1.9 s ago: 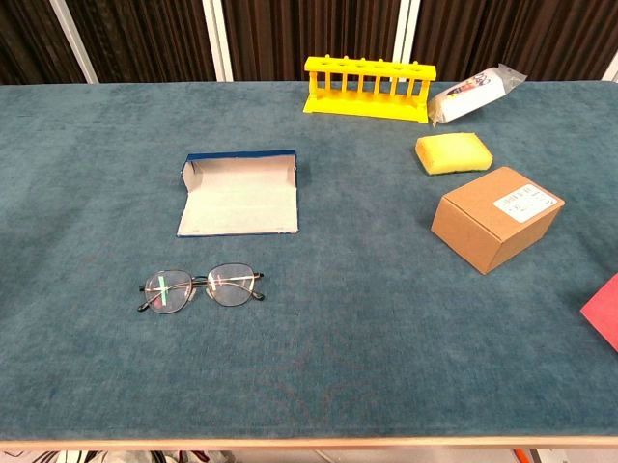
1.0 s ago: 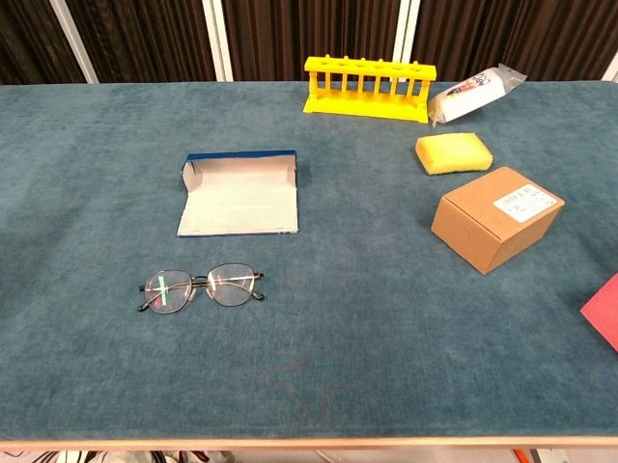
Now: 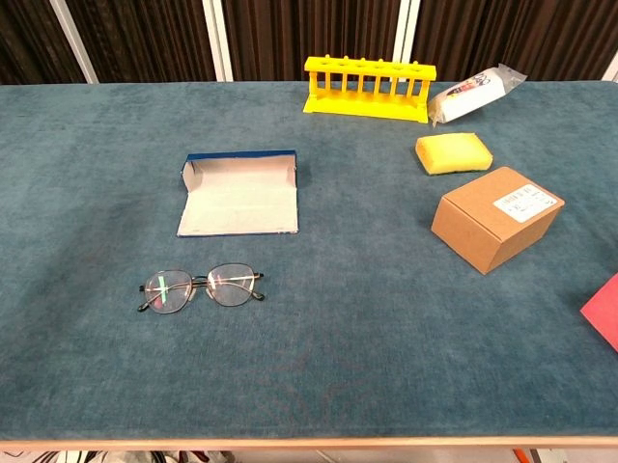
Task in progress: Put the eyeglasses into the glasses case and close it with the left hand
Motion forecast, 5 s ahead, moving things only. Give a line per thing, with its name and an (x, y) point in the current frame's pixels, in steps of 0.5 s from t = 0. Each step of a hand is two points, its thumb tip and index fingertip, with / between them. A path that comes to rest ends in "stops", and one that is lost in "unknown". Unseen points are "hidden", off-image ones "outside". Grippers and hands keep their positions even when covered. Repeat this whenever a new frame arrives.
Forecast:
wire-frame eyeglasses: (200, 288) (200, 288) (200, 288) (200, 288) (200, 288) (200, 288) (199, 288) (197, 288) (196, 287) (195, 285) (198, 263)
left robot hand: outside (40, 172)/(72, 148) (109, 213)/(133, 192) (156, 242)/(174, 223) (178, 267)/(189, 250) (189, 278)/(195, 265) (192, 280)/(196, 268) (195, 282)/(197, 274) (198, 282)/(198, 276) (197, 279)/(198, 274) (197, 258)/(198, 252)

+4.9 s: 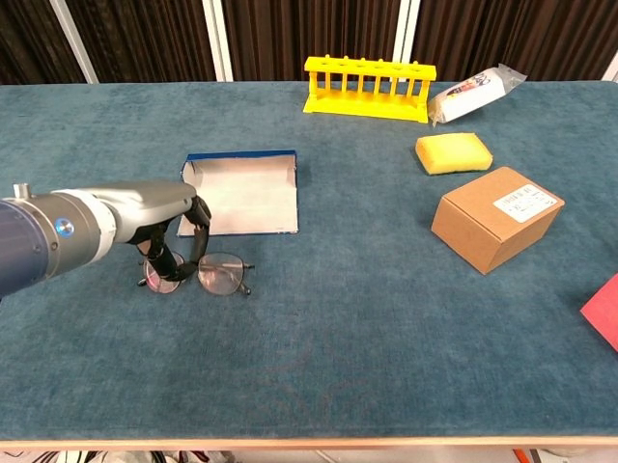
wire-frame eyeglasses: (194, 273) (214, 221) (221, 192) (228, 184) (236, 187) (241, 187) (243, 188) stops
left robot hand: (194, 267)/(195, 261) (207, 220)/(210, 213) (213, 193)/(216, 187) (222, 187)/(226, 179) (232, 191)/(235, 182) (238, 191)/(241, 183) (240, 192)/(243, 184) (243, 191)/(246, 180) (248, 184)/(251, 168) (232, 158)/(241, 137) (228, 187)/(241, 150)

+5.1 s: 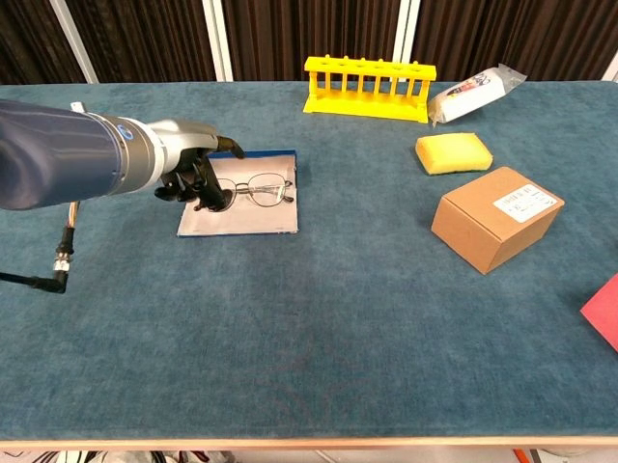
wire-frame eyeglasses: (243, 192) (243, 192) (243, 192) (243, 192) (243, 192) (242, 190) (239, 185) (238, 182) (235, 178) (232, 172) (231, 170)
left robot hand: (229, 197)/(242, 156) (224, 218)/(240, 177) (219, 221)/(235, 181) (221, 226)/(237, 185) (226, 228)/(241, 187) (224, 224)/(239, 184) (222, 217)/(236, 177) (222, 217)/(236, 177) (221, 214)/(234, 175) (216, 207)/(228, 168) (221, 204)/(233, 165)

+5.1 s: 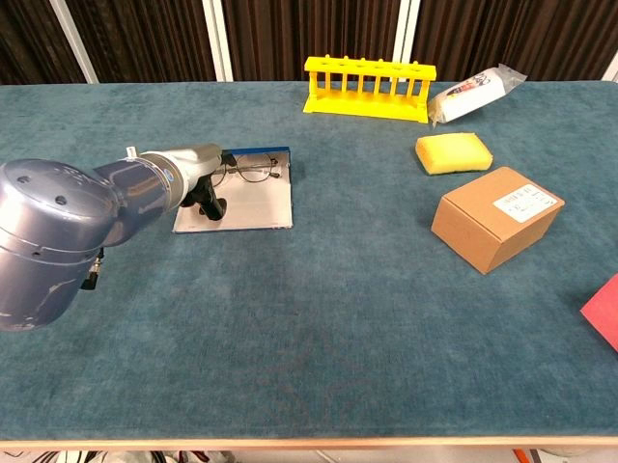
blue glasses case: (234, 190) (234, 190) (234, 190) (234, 190) (234, 190) (234, 190) (234, 189) (234, 188) (235, 183) (236, 172) (237, 167)
left robot hand: (223, 204)/(235, 165) (238, 194)/(252, 176) (226, 213)/(243, 160) (217, 231)/(240, 160) (217, 243)/(243, 172) (219, 243)/(244, 173) (222, 239)/(244, 174) (224, 234)/(244, 180) (226, 225)/(243, 181) (225, 211)/(242, 172) (217, 191)/(230, 166)

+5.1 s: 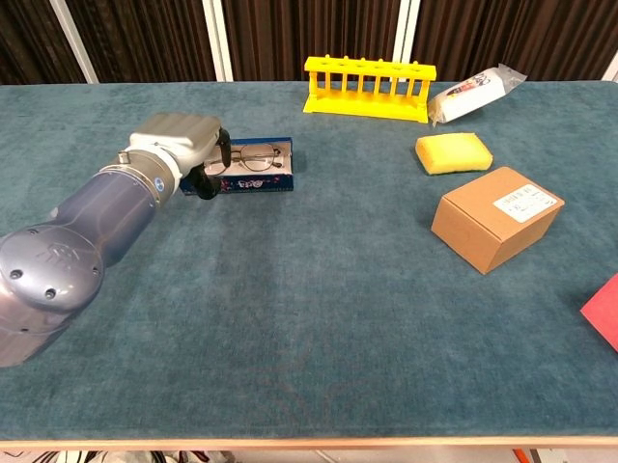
wire-frame eyeglasses: (235, 159) (235, 159) (235, 159) (235, 159) (235, 159) (235, 159) (237, 168) (233, 174) (216, 180) hidden hidden
blue glasses case: (237, 166) (237, 166) (237, 166) (237, 166) (237, 166) (237, 166) (238, 173) (231, 178) (212, 182) (223, 176) (228, 180)
left robot hand: (215, 187)/(227, 166) (214, 193)/(224, 178) (218, 193)/(228, 178) (215, 187)/(224, 174) (215, 184)/(223, 172) (215, 183)/(223, 170) (215, 180)/(223, 166) (197, 176)/(205, 163) (177, 168)/(184, 157) (197, 153)/(204, 143) (204, 155)/(210, 146)

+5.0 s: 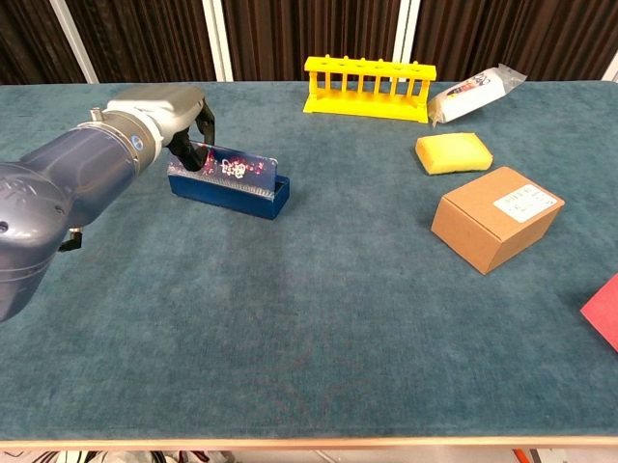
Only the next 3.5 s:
left robot hand: (204, 155)/(210, 146) (207, 156)/(212, 147) (211, 159)/(216, 148) (215, 161)/(220, 150) (216, 165)/(220, 156) (227, 154)/(235, 100) (213, 125)/(230, 59) (35, 100)/(67, 17)

